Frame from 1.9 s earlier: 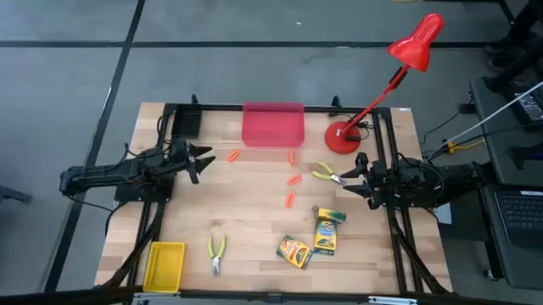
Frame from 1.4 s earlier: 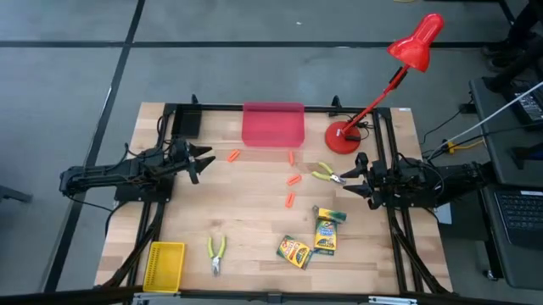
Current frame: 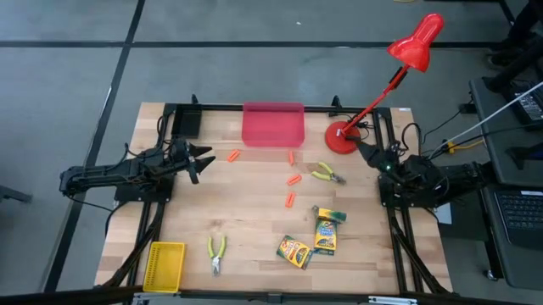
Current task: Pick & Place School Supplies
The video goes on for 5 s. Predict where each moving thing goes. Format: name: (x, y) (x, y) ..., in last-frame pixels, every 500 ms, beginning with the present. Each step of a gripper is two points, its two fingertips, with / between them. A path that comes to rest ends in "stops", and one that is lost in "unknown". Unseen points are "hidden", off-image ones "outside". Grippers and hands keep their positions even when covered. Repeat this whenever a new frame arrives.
robot's left gripper: (213, 149)/(216, 157) (208, 137)/(209, 142) (200, 133)/(193, 141) (228, 140)/(233, 149) (239, 169)/(241, 181) (261, 173)/(265, 182) (276, 201)/(275, 208) (228, 160)/(230, 167) (221, 166)/(222, 174) (215, 161)/(216, 169) (215, 162)/(216, 169)
robot's right gripper: (355, 139)/(355, 139) (359, 143)/(353, 144) (357, 146)/(352, 140) (350, 188)/(352, 180) (345, 199)/(347, 191) (337, 195)/(339, 188) (343, 223)/(344, 214) (343, 229)/(343, 221) (333, 223)/(335, 207) (325, 220)/(329, 206) (329, 217)/(333, 207)

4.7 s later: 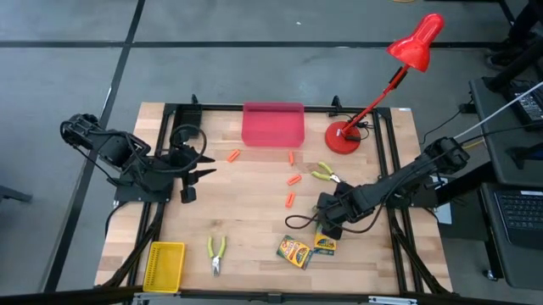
yellow and green crayon box with open flap: (330, 215) (329, 214) hidden (289, 121) (290, 124) (291, 126) stops
robot's left gripper: (215, 162)/(216, 169) (215, 162)/(217, 169) (214, 152)/(217, 158) (212, 145)/(215, 151) (214, 147)/(218, 152) (219, 150)/(222, 156) (212, 147)/(216, 152) (216, 167)/(219, 171) (220, 175)/(224, 179) (221, 174)/(225, 178) (226, 171)/(230, 175)
robot's right gripper: (328, 219)/(332, 206) (327, 216)/(329, 211) (295, 177)/(297, 175) (293, 118)/(295, 118) (291, 116)/(293, 116) (290, 115)/(296, 115) (295, 170)/(298, 167) (326, 217)/(329, 211) (325, 227)/(327, 222) (326, 226)/(328, 222) (320, 209)/(322, 205)

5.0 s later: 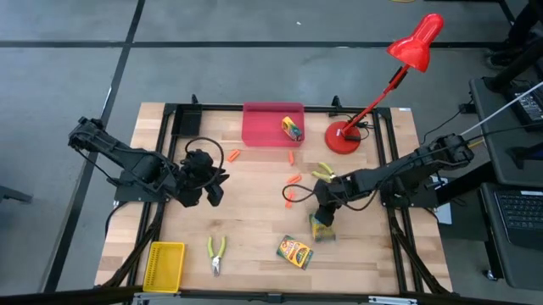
yellow and green crayon box: (322, 228) (322, 230) (322, 232) (322, 232) (322, 232) (322, 232) (322, 232) (320, 226) (313, 220) (306, 213) (305, 208)
robot's right gripper: (320, 209)/(322, 205) (319, 215)/(320, 211) (317, 217)/(317, 213) (317, 223)/(318, 220) (318, 219)/(318, 218) (318, 219)/(318, 219) (320, 218)/(320, 218) (316, 211)/(317, 211) (313, 202)/(313, 202) (308, 197)/(308, 197) (301, 188)/(301, 188)

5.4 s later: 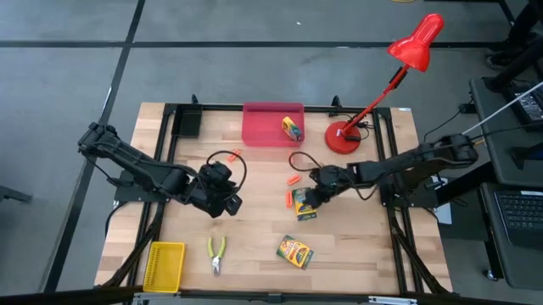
yellow and green crayon box: (304, 204) (304, 204) (291, 204) (294, 205) (293, 205) (298, 213) (298, 213) (298, 213) (298, 214) (302, 216) (309, 222)
robot's left gripper: (236, 185)/(240, 188) (236, 181)/(240, 185) (230, 180)/(234, 183) (223, 178)/(228, 181) (223, 177)/(227, 181) (223, 176)/(227, 180) (223, 175)/(227, 178) (223, 175)/(228, 179) stops
robot's right gripper: (304, 204)/(304, 203) (326, 204)/(327, 204) (294, 211)/(295, 211) (287, 199)/(287, 199) (300, 203)/(301, 203) (306, 213)/(306, 213) (314, 212)/(314, 212) (316, 210)/(316, 210) (313, 210)/(313, 210) (319, 219)/(320, 219) (323, 224)/(323, 224)

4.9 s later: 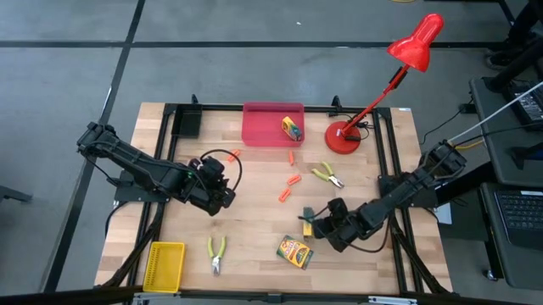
yellow and green crayon box: (309, 222) (310, 222) (311, 222) (311, 222) hidden (311, 223) (311, 222) (312, 220) (314, 215) (304, 159) (283, 117)
robot's left gripper: (224, 176)/(229, 180) (242, 180)/(247, 184) (233, 170)/(242, 178) (215, 158)/(226, 167) (202, 149)/(213, 157) (201, 143)/(211, 151) (200, 141)/(210, 150) (196, 137)/(206, 146) stops
robot's right gripper: (323, 224)/(323, 224) (323, 222)/(324, 222) (321, 220)/(325, 220) (304, 218)/(313, 217) (310, 226)/(319, 224) (305, 214)/(320, 212) (304, 214)/(319, 213) (307, 219)/(319, 219) (309, 214)/(313, 213) (297, 157)/(302, 156) (282, 110)/(285, 110)

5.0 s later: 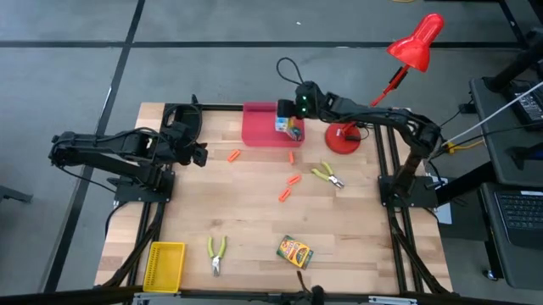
yellow and green crayon box: (283, 117) (276, 122) (272, 126) (266, 129) stops
robot's left gripper: (196, 138)/(207, 144) (202, 137)/(212, 142) (212, 142)/(220, 149) (222, 180)/(228, 189) (259, 222)/(262, 230) (277, 244)/(277, 244) (280, 240)/(280, 240) (283, 244)/(283, 244) stops
robot's right gripper: (282, 110)/(285, 110) (280, 109)/(286, 109) (285, 129)/(293, 128) (303, 200)/(310, 194) (331, 228)/(335, 222) (352, 247)/(354, 241) (361, 249)/(361, 243) (357, 244)/(357, 238) stops

